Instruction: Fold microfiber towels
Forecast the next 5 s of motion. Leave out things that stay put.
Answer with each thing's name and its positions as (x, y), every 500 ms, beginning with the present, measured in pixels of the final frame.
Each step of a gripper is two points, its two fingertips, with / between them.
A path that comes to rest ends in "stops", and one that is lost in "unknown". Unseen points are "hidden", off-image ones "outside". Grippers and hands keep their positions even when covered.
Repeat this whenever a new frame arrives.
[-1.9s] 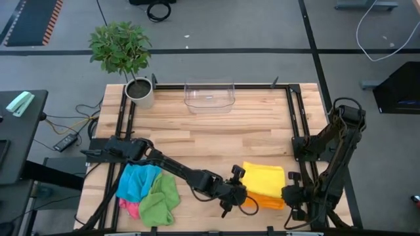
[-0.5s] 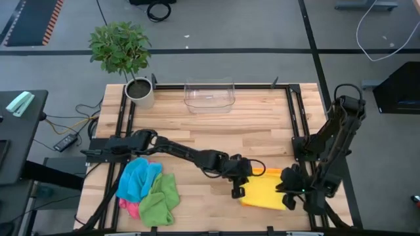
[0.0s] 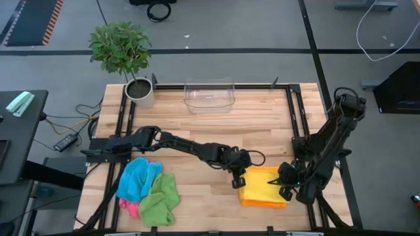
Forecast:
green towel: (159, 201) (159, 201) (159, 201) (159, 201) (160, 201) (173, 191) (200, 162) (203, 151) (198, 155) stops
robot's left gripper: (245, 173)/(245, 173) (209, 174)/(209, 175) (171, 172)/(171, 177) (165, 167)/(166, 175) (167, 172)/(167, 184) (179, 177)/(179, 178) (199, 143)/(199, 144) (180, 168)/(180, 168) (174, 182)/(175, 183) stops
robot's right gripper: (278, 181)/(278, 181) (274, 172)/(274, 171) (234, 177)/(234, 174) (203, 174)/(206, 170) (202, 174)/(205, 170) (210, 175)/(212, 169) (233, 140)/(235, 133) (228, 152)/(231, 147) (198, 148)/(202, 144) (191, 149)/(193, 145) (189, 153)/(189, 153)

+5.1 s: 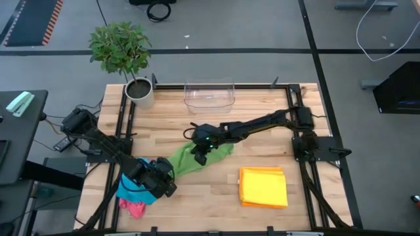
green towel: (198, 156) (203, 138) (196, 132) (196, 170) (198, 170) (198, 170) (198, 170) (201, 168) (205, 164) stops
robot's left gripper: (173, 179)/(173, 179) (172, 129)/(172, 129) (166, 128)/(167, 128) (158, 157)/(161, 158) (167, 156)/(166, 165) (176, 159)/(173, 167) (174, 161)/(172, 166) (176, 159)/(176, 159) (184, 143)/(184, 143) (191, 128)/(191, 132) (183, 162)/(179, 169)
robot's right gripper: (191, 153)/(191, 152) (216, 111)/(216, 111) (216, 157)/(216, 157) (209, 194)/(209, 194) (209, 190)/(209, 190) (208, 188)/(208, 188) (208, 188)/(208, 188) (213, 181)/(213, 181) (232, 170)/(232, 170) (236, 169)/(237, 169) (236, 166)/(241, 162)

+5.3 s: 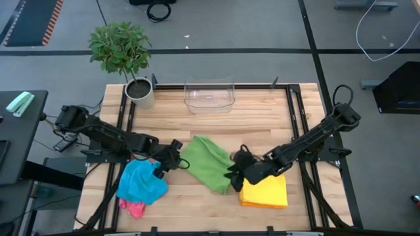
robot's left gripper: (182, 161)/(178, 168) (183, 161)/(180, 167) (181, 164)/(181, 164) (181, 163)/(181, 163) (182, 163)/(182, 163) (182, 162)/(182, 163) (182, 149)/(182, 150) (178, 145)/(178, 145) stops
robot's right gripper: (225, 175)/(229, 169) (216, 183)/(219, 176) (212, 195)/(214, 188) (223, 200)/(224, 194) (220, 196)/(221, 191) (224, 195)/(224, 193) (231, 198)/(231, 197) (228, 202)/(228, 200) (206, 193)/(209, 185) (206, 198)/(208, 190) (206, 193)/(210, 184)

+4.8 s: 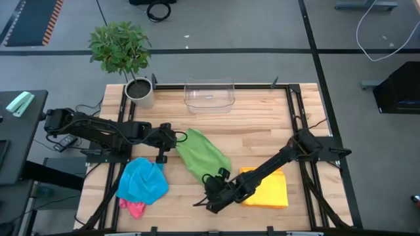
green towel: (203, 159) (203, 159) (202, 154) (201, 149) (209, 133) (208, 158) (210, 172) (212, 164) (213, 149) stops
robot's left gripper: (176, 147)/(176, 147) (176, 146)/(176, 147) (178, 145)/(178, 145) (186, 128)/(186, 128) (178, 127)/(178, 127) (169, 154)/(169, 154) (181, 185)/(181, 185) (186, 155)/(187, 156) (185, 133)/(188, 137) (194, 165)/(192, 171) (205, 170)/(202, 177)
robot's right gripper: (205, 193)/(208, 185) (208, 193)/(212, 185) (213, 187)/(215, 184) (221, 161)/(221, 161) (239, 130)/(239, 130) (241, 146)/(241, 146) (237, 173)/(237, 172) (231, 134)/(231, 133) (235, 124)/(240, 121) (247, 153)/(245, 144) (247, 154)/(242, 146)

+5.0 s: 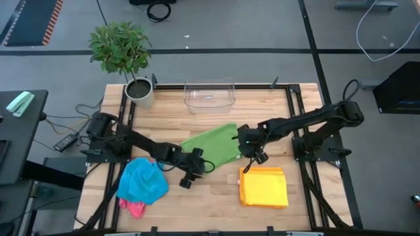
robot's left gripper: (205, 170)/(202, 177) (202, 170)/(200, 176) (202, 173)/(201, 174) (194, 143)/(194, 144) (187, 149)/(187, 150) (192, 167)/(192, 167) (188, 159)/(188, 166) (190, 147)/(190, 148) (185, 137)/(186, 138) (188, 138)/(188, 138) (190, 141)/(190, 141)
robot's right gripper: (247, 154)/(242, 146) (247, 150)/(242, 144) (245, 149)/(244, 148) (240, 136)/(240, 135) (239, 140)/(239, 140) (241, 152)/(241, 152) (242, 154)/(242, 154) (242, 154)/(242, 154) (243, 155)/(243, 155) (239, 156)/(239, 155) (238, 156)/(238, 149)

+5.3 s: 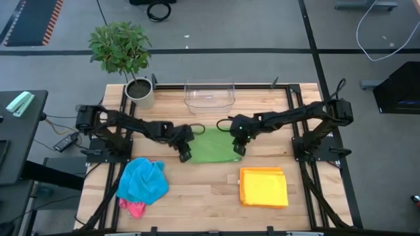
green towel: (213, 145) (214, 138) (213, 138) (212, 138) (210, 130) (200, 147) (198, 151) (203, 147) (206, 145) (206, 145) (202, 155)
robot's left gripper: (190, 150)/(190, 150) (189, 142)/(190, 142) (192, 140)/(192, 140) (187, 145)/(187, 145) (184, 143)/(184, 143) (180, 170)/(181, 171) (184, 151)/(184, 151) (179, 160)/(179, 160) (190, 162)/(190, 163) (177, 157)/(177, 157) (183, 185)/(183, 185)
robot's right gripper: (233, 144)/(233, 144) (234, 134)/(235, 134) (228, 153)/(228, 153) (229, 156)/(229, 156) (232, 151)/(232, 151) (228, 166)/(228, 166) (215, 156)/(215, 156) (221, 148)/(221, 148) (216, 147)/(216, 147) (201, 171)/(201, 170) (212, 181)/(212, 181)

